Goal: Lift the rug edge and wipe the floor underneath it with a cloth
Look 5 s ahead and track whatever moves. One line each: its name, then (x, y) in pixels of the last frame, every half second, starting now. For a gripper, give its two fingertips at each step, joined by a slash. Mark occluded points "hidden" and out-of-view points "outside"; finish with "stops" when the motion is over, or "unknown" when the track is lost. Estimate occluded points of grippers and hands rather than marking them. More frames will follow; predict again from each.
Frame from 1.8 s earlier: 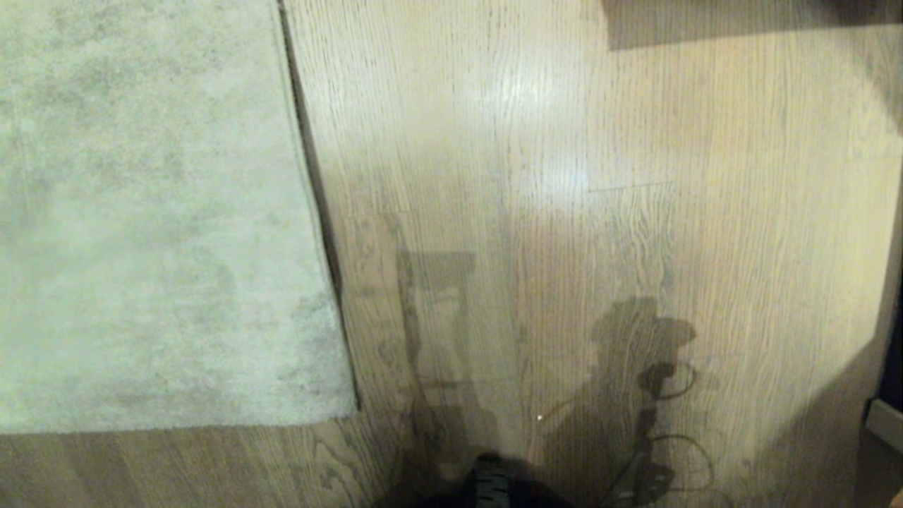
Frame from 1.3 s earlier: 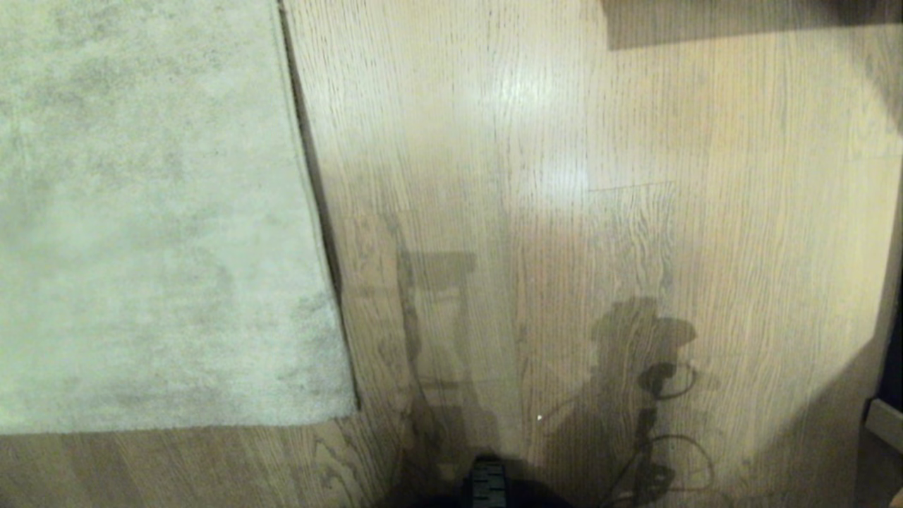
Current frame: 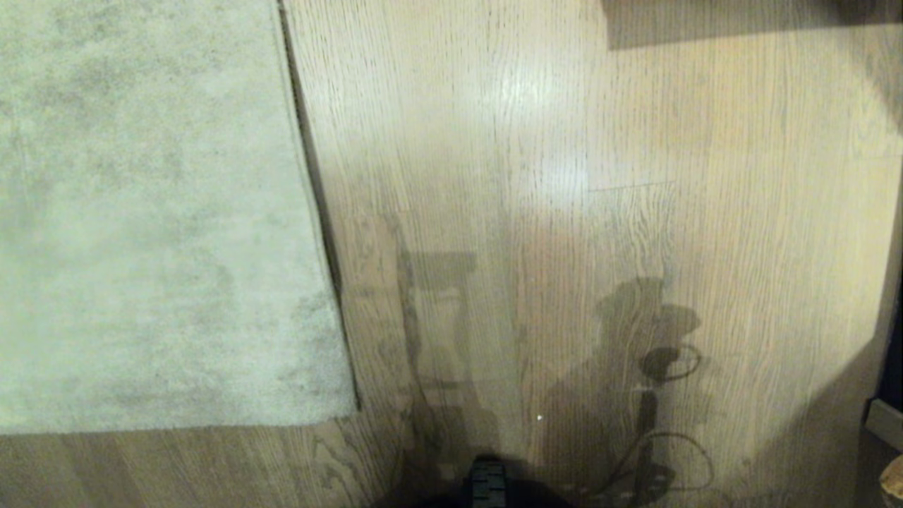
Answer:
orange and gray cloth: (896, 485) (884, 407) (842, 329) (805, 296) (768, 270) (751, 252) (732, 238) (714, 230) stops
robot's right gripper: outside (871, 396)/(888, 397) (808, 326)/(823, 328) (757, 289)/(769, 291) (732, 269)/(743, 272) (726, 259)/(737, 261) (705, 248)/(741, 256) (693, 249)/(748, 262) (705, 245)/(770, 259) (750, 271)/(792, 279) (806, 285)/(808, 286)

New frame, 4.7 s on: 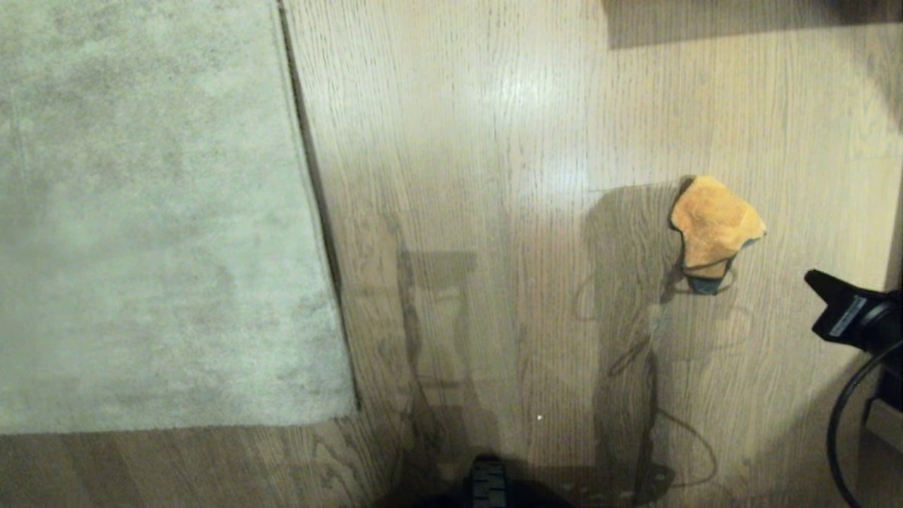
robot's right gripper: (783, 281)/(788, 282) (827, 301)/(829, 301) (870, 380)/(872, 380) (894, 456)/(897, 456) outside outside stops

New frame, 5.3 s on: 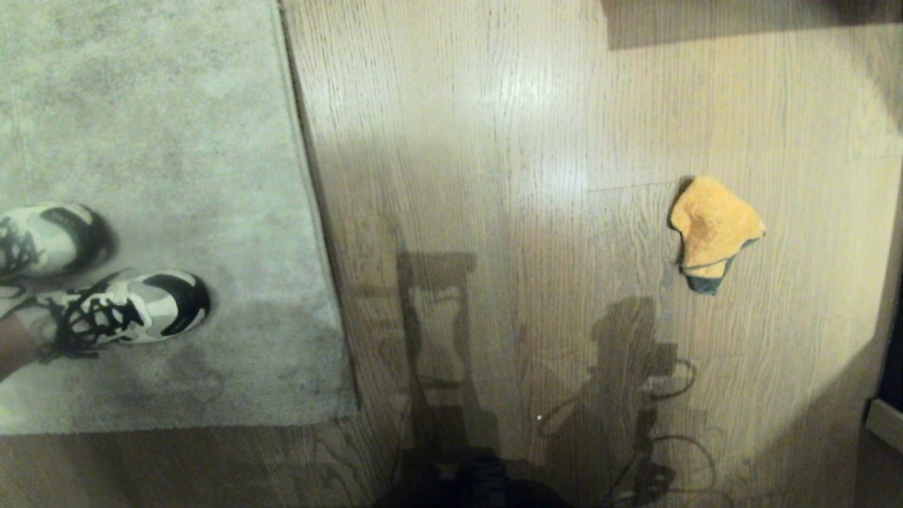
orange and gray cloth: (714, 230) (714, 230) (712, 231) (700, 239) (678, 258) (660, 275) (646, 293) (635, 311) (626, 329) (619, 347) (614, 367)

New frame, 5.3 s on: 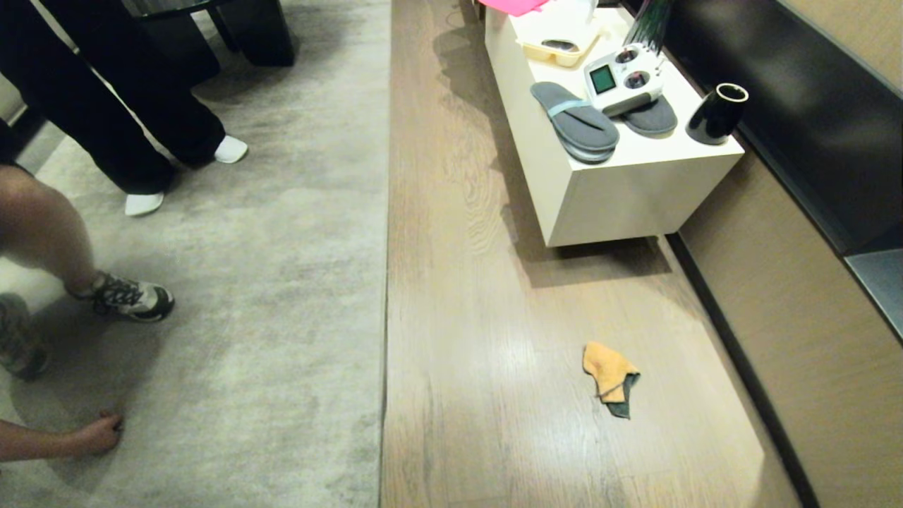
orange and gray cloth: (611, 377) (607, 397) (605, 415) (604, 431) (604, 441) stops

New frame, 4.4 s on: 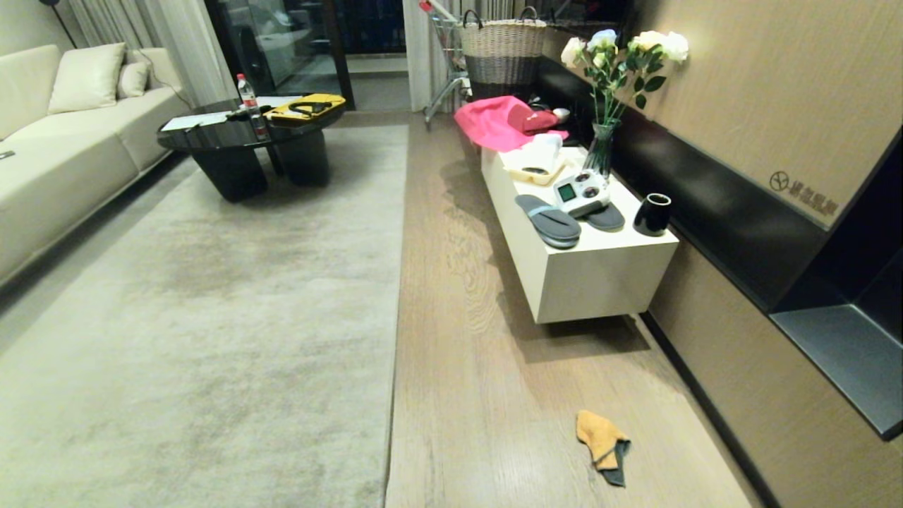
orange and gray cloth: (602, 445) (602, 445) (602, 445) (602, 445) (598, 453) (592, 464) (586, 473) (581, 481) (578, 485) stops

